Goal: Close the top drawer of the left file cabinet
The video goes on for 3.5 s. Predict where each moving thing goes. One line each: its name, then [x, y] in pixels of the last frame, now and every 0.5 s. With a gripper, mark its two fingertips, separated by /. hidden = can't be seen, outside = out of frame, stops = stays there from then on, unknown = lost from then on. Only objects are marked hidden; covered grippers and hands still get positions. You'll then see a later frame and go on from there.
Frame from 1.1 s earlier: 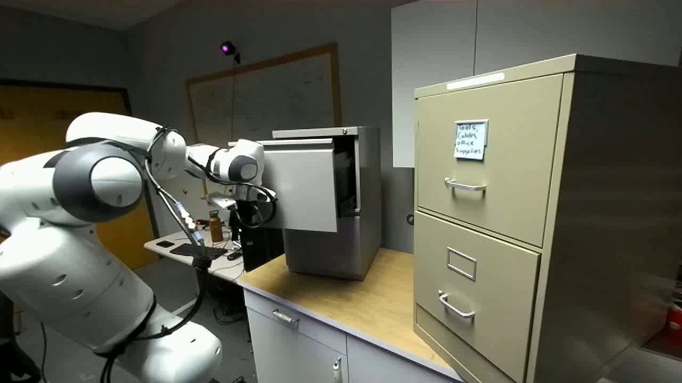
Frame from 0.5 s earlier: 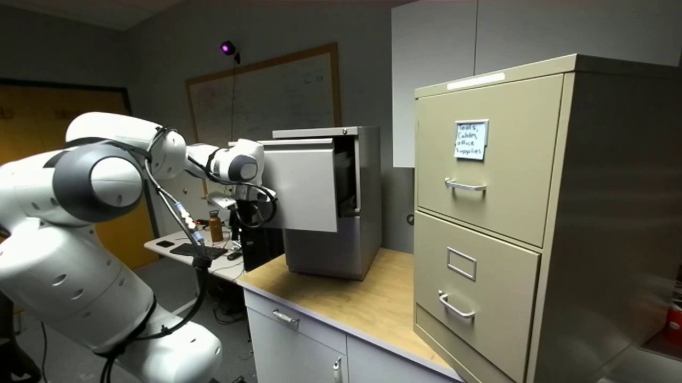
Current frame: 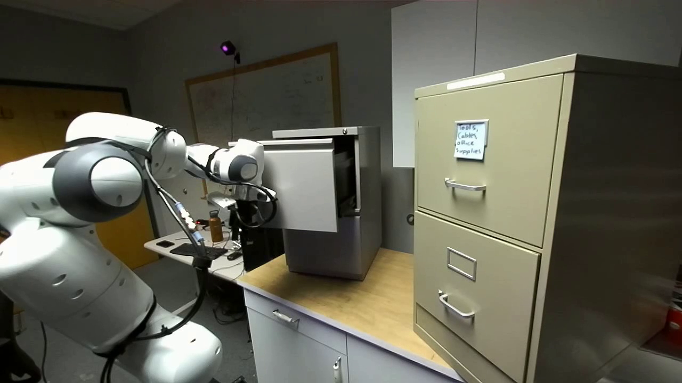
gray file cabinet drawer: [292, 184] [292, 184] [292, 184] [292, 184] [294, 183] [300, 180] [306, 178] [310, 176]
gripper: [248, 250]/[236, 240] [248, 250]/[237, 240] [258, 241]/[248, 231] [272, 214]/[265, 205] [271, 202]/[270, 201] [276, 195]/[275, 194] [283, 175]/[282, 175] [293, 171]/[292, 171]

